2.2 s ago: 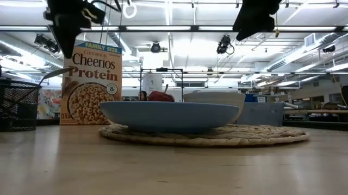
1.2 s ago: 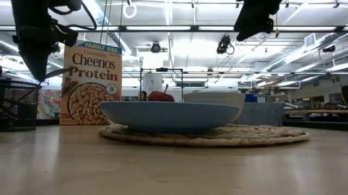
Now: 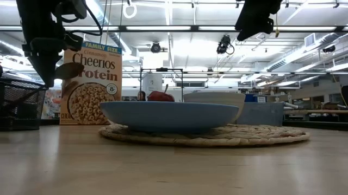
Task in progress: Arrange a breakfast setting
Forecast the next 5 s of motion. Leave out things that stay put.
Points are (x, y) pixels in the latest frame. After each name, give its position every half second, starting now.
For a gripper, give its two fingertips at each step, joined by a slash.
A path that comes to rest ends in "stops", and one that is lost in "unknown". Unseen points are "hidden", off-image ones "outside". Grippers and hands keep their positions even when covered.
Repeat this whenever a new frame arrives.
metal spoon: (43, 89) (52, 69) (69, 34) hidden hidden hidden hidden hidden (285, 82) (278, 107) (273, 115)
robot's left gripper: (51, 87)/(52, 87) (61, 67)/(61, 67) outside outside outside outside outside outside outside outside outside
robot's right gripper: (236, 31)/(238, 41) (236, 31)/(238, 41) outside/(210, 12) outside outside outside outside (273, 22)/(273, 22) (320, 84)/(320, 84) (284, 105)/(284, 105) (275, 122)/(276, 123)

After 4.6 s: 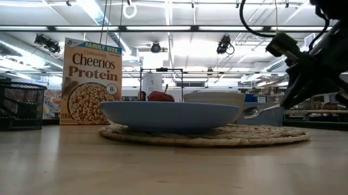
metal spoon: (275, 108) (272, 117) (271, 125) (275, 126) (275, 126) (276, 126) (282, 127) stops
round woven placemat: (204, 134) (207, 135) (211, 135) (217, 135) stops
blue plate: (169, 116) (172, 116) (177, 116) (189, 116) stops
robot's right gripper: (282, 108)/(282, 108) (276, 127)/(278, 128) (281, 124)/(291, 131) (270, 113)/(278, 116) (265, 124)/(273, 126) (266, 126)/(270, 126) (269, 126)/(273, 126) (264, 108)/(270, 110) (261, 51)/(266, 62) (251, 48)/(255, 57) (248, 27)/(250, 40)

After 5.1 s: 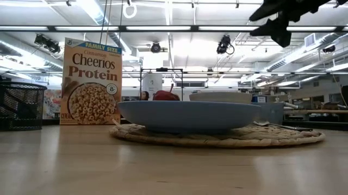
robot's left gripper: outside outside outside outside outside (165, 44)/(167, 42) (183, 57)/(185, 55) (173, 73)/(183, 63) (153, 73)/(164, 63) (151, 22)/(160, 9) outside
robot's right gripper: (248, 22)/(249, 35) (255, 8)/(254, 23) outside/(255, 7) outside/(256, 6) outside/(260, 2) outside outside outside outside outside outside

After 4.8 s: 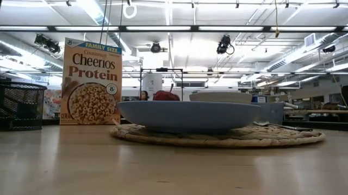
pink plastic cup: hidden hidden hidden hidden (279, 36) (222, 76) (228, 97) (227, 99) stops
grey plastic bin: (258, 114) (258, 114) (258, 114) (258, 114) (258, 114) (264, 114) (273, 114) stops
robot's left gripper: outside outside outside outside (163, 1)/outside (149, 19)/(156, 11) (148, 22)/(154, 15) (146, 19)/(152, 11) (146, 18)/(151, 10) (138, 23)/(145, 15) (106, 31)/(115, 27)
robot's right gripper: outside outside outside outside (263, 24)/(263, 24) (216, 71)/(216, 71) (226, 82)/(227, 82) (229, 91)/(229, 91) (227, 92)/(229, 93) (221, 73)/(225, 76) (217, 30)/(219, 35)

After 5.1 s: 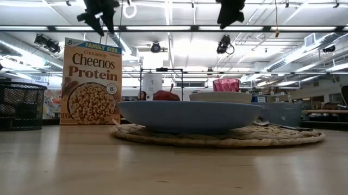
Cheerios cereal box: (91, 83) (91, 83) (89, 81) (101, 52) (114, 23) (125, 5) (128, 0) (130, 0) (134, 0) (139, 0) (156, 0)
robot's left gripper: (104, 36)/(113, 33) (99, 54)/(105, 53) (98, 58)/(98, 58) (107, 24)/(107, 24) outside outside outside outside outside outside outside
robot's right gripper: (217, 24)/(220, 29) (221, 11)/(223, 18) outside outside (179, 18)/(180, 26) (168, 31)/(167, 47) outside/(161, 15) outside/(164, 12) outside outside outside

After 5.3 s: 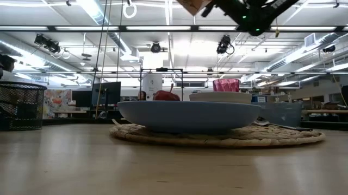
Cheerios cereal box: (175, 0) (219, 0) (251, 0) (266, 0) (268, 0) (268, 4) (274, 19) (278, 34) (279, 42) (283, 43) (284, 41)
robot's right gripper: outside outside outside outside outside outside/(289, 3) outside/(290, 16) (305, 12)/(295, 29) (304, 17)/(296, 32) (309, 16)/(302, 31) (309, 14)/(302, 29)

